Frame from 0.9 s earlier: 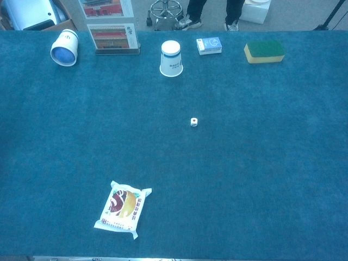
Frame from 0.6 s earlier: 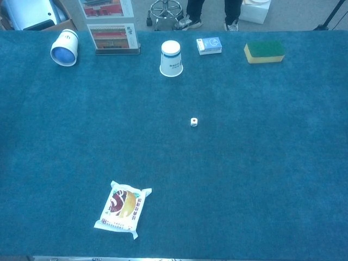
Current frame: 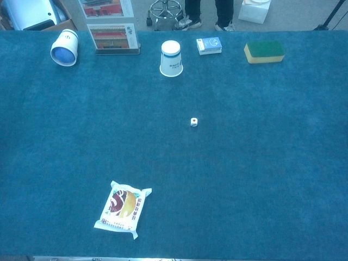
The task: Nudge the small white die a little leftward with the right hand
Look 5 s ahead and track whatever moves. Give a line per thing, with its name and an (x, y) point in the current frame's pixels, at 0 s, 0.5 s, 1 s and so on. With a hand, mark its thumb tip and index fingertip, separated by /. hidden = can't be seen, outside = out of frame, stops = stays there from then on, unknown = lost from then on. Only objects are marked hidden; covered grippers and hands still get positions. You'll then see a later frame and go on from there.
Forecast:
small white die: (194, 122) (194, 122) (194, 122) (194, 122) (194, 122) (194, 123) (193, 124) (193, 129) stops
right robot hand: outside (346, 58)/(325, 51) (266, 61)/(249, 61) (226, 77)/(212, 85) (211, 93)/(200, 103) (206, 104)/(196, 114) (204, 108)/(194, 118) (207, 113)/(195, 123) (209, 115)/(199, 125) (211, 118)/(205, 130) (209, 119)/(204, 132)

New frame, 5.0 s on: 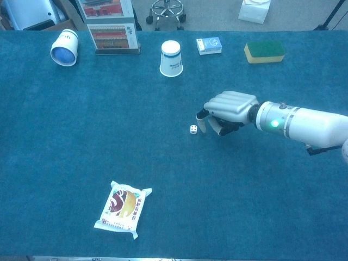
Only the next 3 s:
small white die: (194, 129) (192, 129) (186, 128) (184, 131) stops
right robot hand: (209, 119)/(204, 132) (207, 119)/(199, 129) (201, 115)/(191, 127) (199, 113)/(189, 124) (243, 75)/(223, 81) outside outside

